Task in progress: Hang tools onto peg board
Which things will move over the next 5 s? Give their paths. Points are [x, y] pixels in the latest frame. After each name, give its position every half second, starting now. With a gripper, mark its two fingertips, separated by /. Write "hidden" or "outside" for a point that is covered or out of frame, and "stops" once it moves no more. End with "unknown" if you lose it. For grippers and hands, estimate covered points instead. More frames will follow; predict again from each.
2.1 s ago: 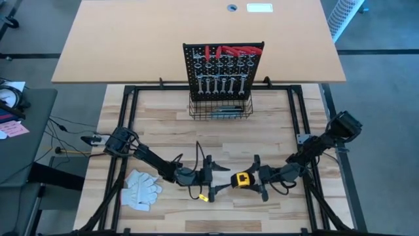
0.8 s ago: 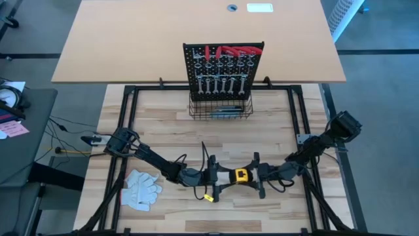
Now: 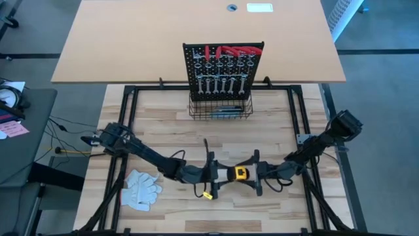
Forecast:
yellow and black tape measure: [238, 173] [221, 142] [214, 117] [211, 117] [208, 117] stops
robot's left gripper: [232, 170]/[233, 181] [216, 132]/[219, 142] [207, 112]/[209, 121] [205, 111]/[206, 120] [203, 110]/[203, 119] [204, 112]/[205, 121] [203, 109]/[203, 120] [192, 101]/[194, 114] [165, 113]/[166, 117] [164, 126]/[164, 126] [163, 130]/[163, 130]
robot's right gripper: [236, 179]/[236, 164] [243, 165]/[247, 150] [243, 166]/[246, 152] [243, 166]/[246, 151] [243, 167]/[246, 153] [243, 167]/[246, 153] [243, 167]/[246, 153] [246, 168]/[249, 153] [268, 165]/[268, 154] [258, 150]/[257, 147] [263, 140]/[262, 137]

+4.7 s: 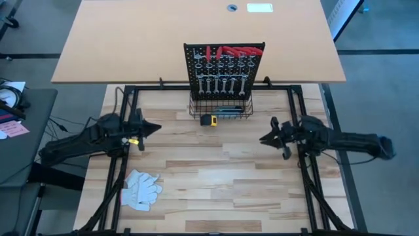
robot's right gripper: [260, 142]/[259, 139] [265, 142]/[263, 139] [267, 152]/[265, 149] [264, 148]/[263, 145] [260, 139]/[259, 137] [262, 142]/[261, 140] stops

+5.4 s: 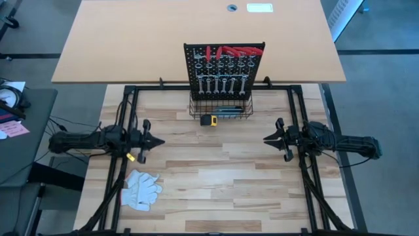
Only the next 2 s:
robot's left gripper: [166, 143]/[166, 143] [165, 145]/[165, 145] [164, 153]/[164, 153] stops

